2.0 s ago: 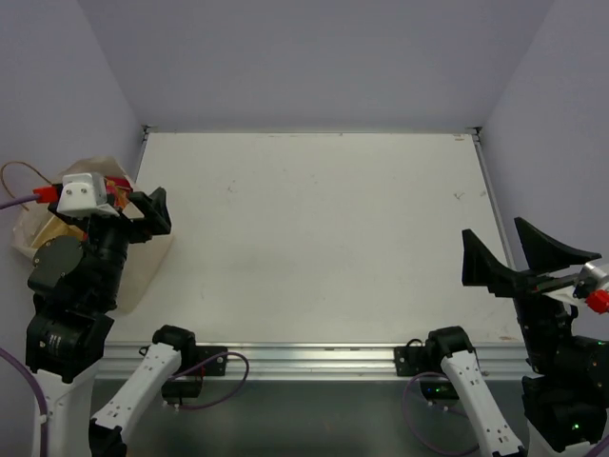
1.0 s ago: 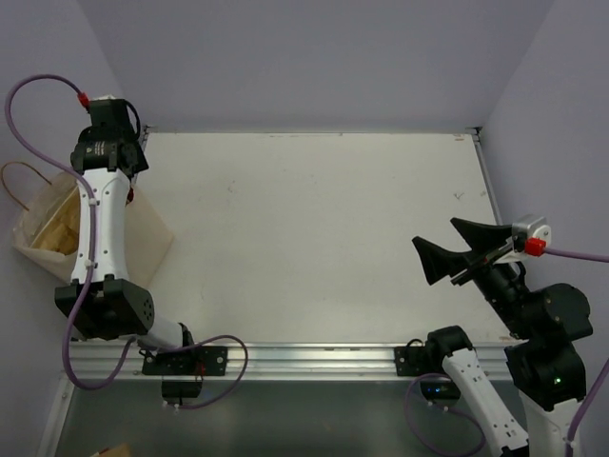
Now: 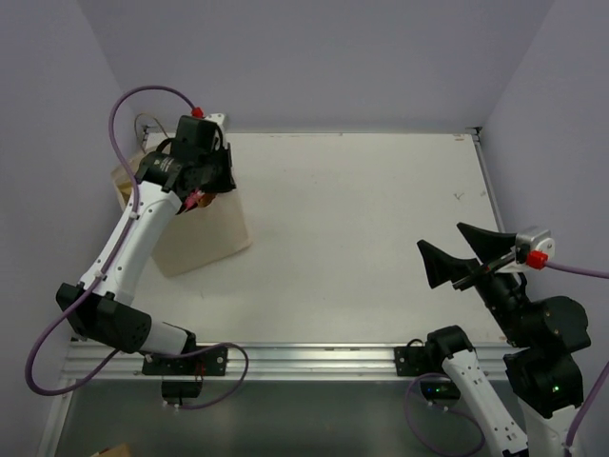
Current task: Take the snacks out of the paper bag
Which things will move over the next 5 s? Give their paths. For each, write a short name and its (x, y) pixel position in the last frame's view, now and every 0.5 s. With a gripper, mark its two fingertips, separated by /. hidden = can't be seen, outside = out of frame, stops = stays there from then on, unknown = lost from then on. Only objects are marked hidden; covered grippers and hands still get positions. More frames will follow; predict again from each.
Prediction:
paper bag: (185, 211) (191, 211) (192, 211) (192, 211) (192, 211) (196, 211) (221, 203) (240, 209) (247, 226) stops
small pink snack packet: (198, 194) (204, 186) (206, 184) (206, 184) (207, 185) (215, 190) (244, 185) (266, 192) (272, 212) (272, 215) (279, 209)
small pink snack packet: (187, 204) (186, 202) (186, 201) (186, 201) (186, 202) (194, 208) (221, 206) (242, 216) (247, 234) stops
orange snack packet: (207, 198) (216, 194) (218, 193) (218, 193) (219, 194) (228, 201) (256, 201) (279, 211) (283, 230) stops
large pink REAL crisps bag: (211, 194) (217, 191) (219, 190) (219, 190) (220, 191) (229, 196) (251, 191) (270, 197) (275, 213) stops
large tan chips bag: (160, 190) (172, 189) (175, 189) (175, 189) (176, 189) (181, 193) (208, 189) (232, 193) (243, 204) stops
robot's left gripper: (234, 185)/(234, 185) (222, 137)/(251, 137) (120, 131)/(155, 130) (138, 136)/(172, 145) (166, 151)/(179, 155) (185, 154)/(185, 154) (219, 144)/(219, 144) (225, 167)/(225, 167) (240, 185)/(240, 185) stops
robot's right gripper: (421, 240)/(457, 223) (418, 238)/(455, 221) (408, 246)/(441, 224) (399, 252)/(429, 229) (391, 246)/(422, 225) (380, 238)/(408, 215) (321, 216)/(344, 194) (279, 190)/(308, 170) (274, 219)/(299, 202) (276, 227)/(302, 213) (289, 221)/(289, 221)

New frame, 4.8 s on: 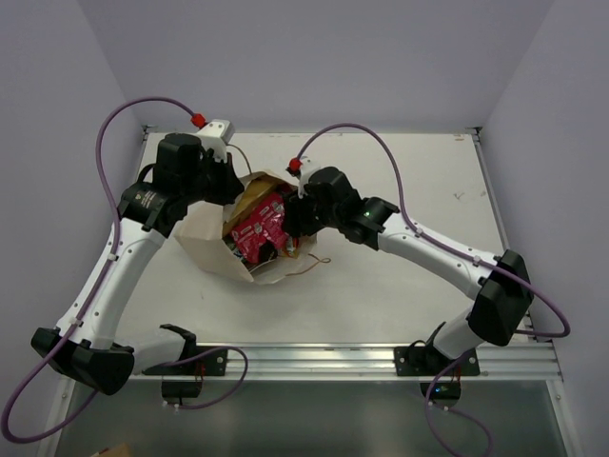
small pink snack packet: (272, 213) (294, 201) (352, 193) (359, 206) (358, 210) (358, 210) (358, 210) (358, 210) (358, 210) hidden hidden
small pink snack packet: (250, 236) (250, 233) (250, 233) (250, 234) (250, 236) (285, 229) (331, 220) (377, 211) (368, 246) (364, 256) (364, 256)
robot's right gripper: (283, 225)/(294, 219) (310, 209)/(310, 209) (375, 184)/(375, 184) (341, 190)/(368, 190) (260, 224)/(284, 212) (251, 235)/(264, 230) (278, 225)/(278, 225) (391, 198)/(391, 198) (362, 239)/(385, 243) (300, 194)/(325, 186) (281, 224)/(289, 221)

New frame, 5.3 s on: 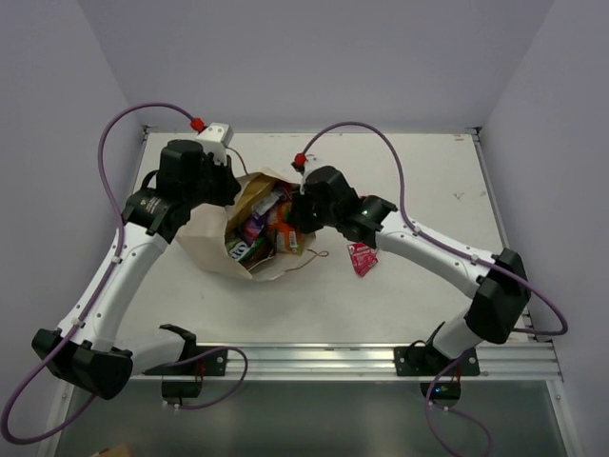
orange snack packet: (287, 228) (352, 191) (412, 177) (434, 227) stops
purple snack packet: (260, 217) (260, 216) (260, 215) (261, 216) (260, 217) (260, 217) (281, 201) (351, 151) (381, 157) (391, 180) (394, 187)
robot's left gripper: (239, 187)/(239, 187) (237, 185)/(237, 185) (237, 185)/(237, 185) (240, 186)/(240, 186) (240, 186)/(240, 186) (240, 187)/(240, 187) (238, 186)/(238, 186) (236, 186)/(236, 186) (237, 187)/(237, 187) (243, 193)/(243, 193) (248, 198)/(248, 198)
robot's right gripper: (289, 220)/(289, 220) (377, 157)/(377, 157) (414, 168)/(414, 168) (402, 176)/(428, 185) (274, 205)/(297, 200) (250, 210)/(269, 210) (269, 209)/(269, 209) (376, 140)/(376, 140) (386, 148)/(386, 148) (367, 154)/(392, 159) (277, 222)/(300, 218)

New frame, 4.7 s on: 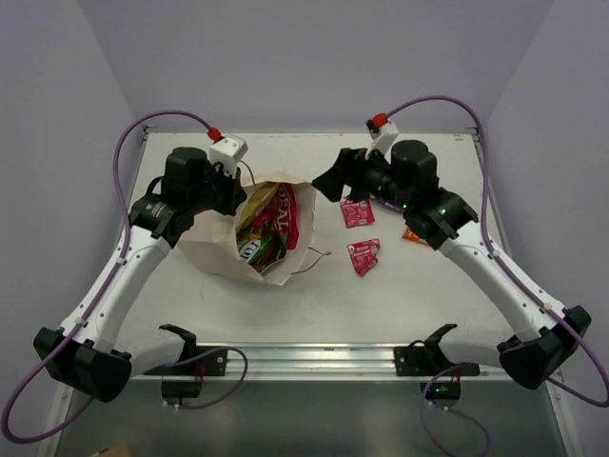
green snack packet: (257, 247) (260, 249) (257, 247) (253, 246) (251, 245) (251, 243) (282, 217) (333, 172) (314, 168) (302, 184) hidden
brown Kettle chips bag: (259, 245) hidden hidden hidden hidden hidden (251, 239) stops
large pink REAL crisps bag: (275, 217) (277, 221) (275, 220) (271, 218) (268, 215) stops
robot's left gripper: (245, 196)/(245, 196) (248, 199)/(248, 199) (248, 200)/(248, 200) (244, 199)/(244, 199) (243, 193)/(243, 193) (244, 192)/(244, 192) (238, 192)/(238, 192) stops
robot's right gripper: (315, 180)/(338, 176) (272, 249)/(295, 247) (264, 249)/(282, 249) (265, 236)/(284, 236) (248, 251)/(264, 253) (244, 256)/(245, 256) (269, 220)/(269, 220) (349, 155)/(349, 155) (312, 138)/(312, 138) (318, 210)/(340, 214) (273, 205)/(297, 200)

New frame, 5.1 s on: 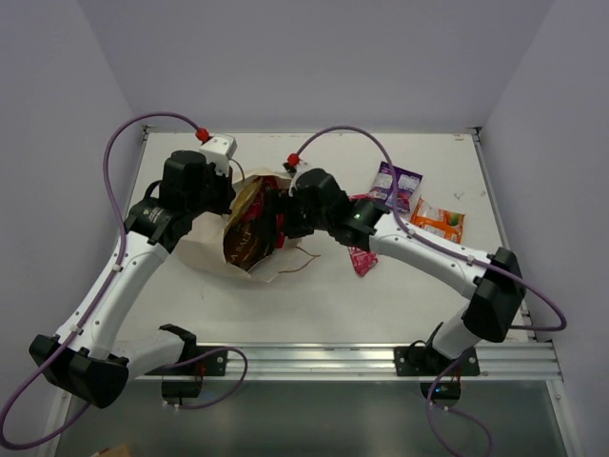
paper bag: (241, 227) (241, 227) (241, 227) (242, 227) (238, 221) (233, 215) (233, 213) (237, 220) (236, 224) stops
brown Kettle chips bag: (247, 241) (253, 233) (259, 225) (272, 206) (283, 218) (291, 232) (301, 258) (314, 264) stops
large pink REAL crisps bag: (264, 214) (266, 215) (268, 215) (270, 215) (264, 210) (257, 204) (256, 202) (263, 206) (262, 211) (261, 207) (260, 201)
large tan chips bag: (239, 209) (240, 212) (240, 214) (241, 216) (233, 212) (225, 209) (224, 208) (230, 214) (231, 217) (233, 218) (231, 223)
robot's left gripper: (233, 194)/(233, 194) (236, 195)/(236, 195) (236, 197)/(236, 197) (233, 196)/(233, 196) (226, 192)/(226, 192) (214, 182)/(214, 182) (219, 183)/(219, 183) (224, 185)/(224, 185) (227, 187)/(227, 187) stops
robot's right gripper: (255, 229)/(280, 226) (251, 250)/(272, 251) (256, 238)/(256, 238) (282, 169)/(282, 169) (386, 134)/(386, 134) (330, 207)/(330, 207) (324, 245)/(341, 242) (314, 180)/(341, 166) (258, 199)/(282, 185) (258, 206)/(278, 197) (268, 205)/(268, 205)

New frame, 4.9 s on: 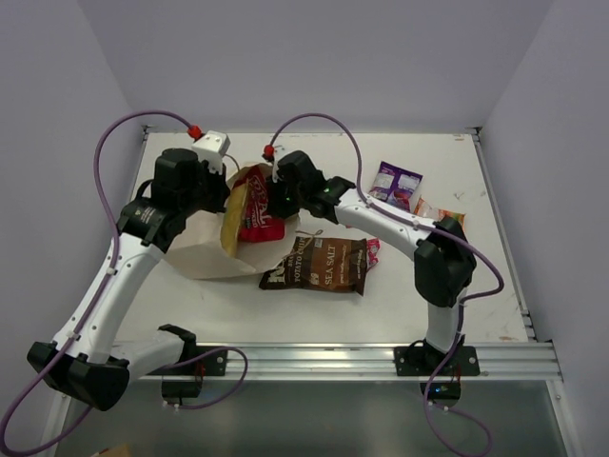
large pink REAL crisps bag: (259, 205) (267, 187) (315, 128) (325, 131) (337, 139) (347, 151) stops
large tan chips bag: (232, 219) (227, 233) (235, 234) (236, 235) (237, 235) (239, 237) (238, 239) (238, 240) (238, 237) (250, 221) (289, 175)
robot's right gripper: (268, 209)/(268, 209) (265, 153)/(265, 153) (337, 82)/(337, 82) (342, 76)/(342, 76) (359, 150)/(378, 158) (319, 149)/(346, 137) (250, 256)/(259, 221) (255, 255)/(257, 219) (246, 244)/(246, 238) (252, 215)/(252, 215) (331, 152)/(331, 152)

